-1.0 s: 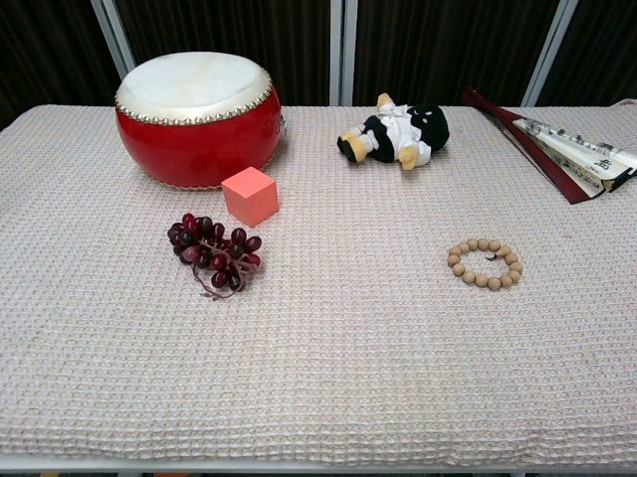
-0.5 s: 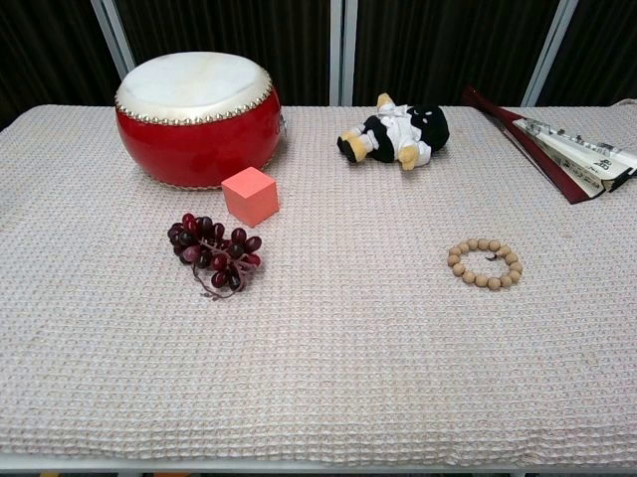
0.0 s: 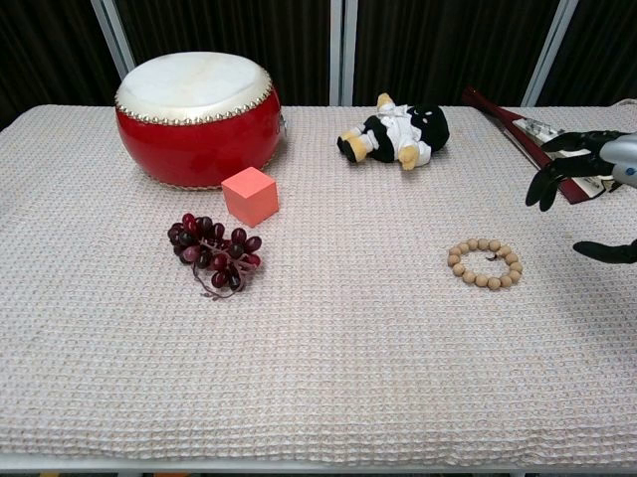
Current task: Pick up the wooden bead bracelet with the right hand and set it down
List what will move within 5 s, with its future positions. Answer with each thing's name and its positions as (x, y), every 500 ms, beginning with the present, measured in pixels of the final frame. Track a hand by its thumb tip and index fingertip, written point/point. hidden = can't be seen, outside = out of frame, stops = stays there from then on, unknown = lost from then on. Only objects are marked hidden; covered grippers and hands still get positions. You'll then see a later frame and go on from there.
wooden bead bracelet: (485, 263) (485, 263) (484, 262) (483, 257) (484, 225) (490, 171) (491, 169) (470, 145) (463, 138) (465, 148) (477, 146)
five-fingered robot hand: (575, 246)/(543, 209) (529, 279)/(508, 244) (511, 283)/(493, 261) (507, 275)/(493, 261) (513, 214)/(501, 201) (529, 142)/(505, 146) (548, 145)/(496, 137) (559, 50)/(481, 107) (543, 22)/(497, 100) (496, 89)/(463, 120) (504, 105)/(477, 122)

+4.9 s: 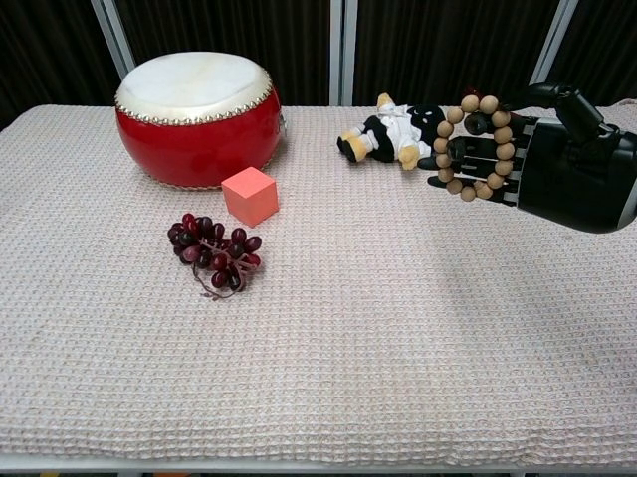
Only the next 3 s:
wooden bead bracelet: (474, 148) (489, 138) (499, 131) (502, 127) (502, 132) (484, 174) (435, 253)
five-fingered robot hand: (501, 106)/(474, 124) (516, 99)/(488, 112) (530, 102)/(490, 106) (540, 107)/(479, 104) (540, 93)/(476, 113) (518, 133)/(472, 157) (481, 228)/(478, 175)

